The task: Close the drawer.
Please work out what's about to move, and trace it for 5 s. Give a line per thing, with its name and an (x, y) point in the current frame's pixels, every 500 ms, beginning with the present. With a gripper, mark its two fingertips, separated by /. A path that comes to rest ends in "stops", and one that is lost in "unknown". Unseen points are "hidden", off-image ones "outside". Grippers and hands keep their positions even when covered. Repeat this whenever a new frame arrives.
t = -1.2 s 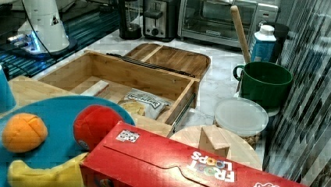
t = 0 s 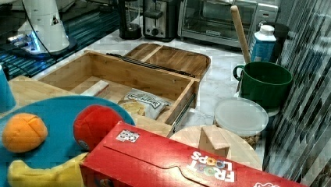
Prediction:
wooden drawer with black handle: (121, 89) (121, 89) (121, 89) (121, 89) (121, 89) (121, 89) (121, 89) (114, 95) (102, 105) (90, 114) (78, 123)
black robot gripper: outside outside outside outside outside (154, 65)/(157, 65) (152, 65)/(155, 66) (145, 71)/(149, 71) (136, 79)/(140, 80) (126, 88)/(130, 89) (116, 96)/(120, 97)

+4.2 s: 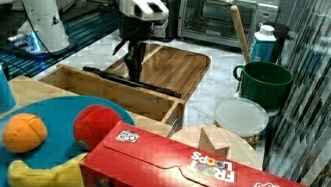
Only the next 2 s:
wooden drawer with black handle: (97, 108) (85, 118) (74, 127) (69, 131) (69, 131)
black robot gripper: (132, 83)/(137, 84) (122, 91)/(126, 92) (112, 99)/(116, 101) (108, 103)/(112, 104) (108, 103)/(112, 104)

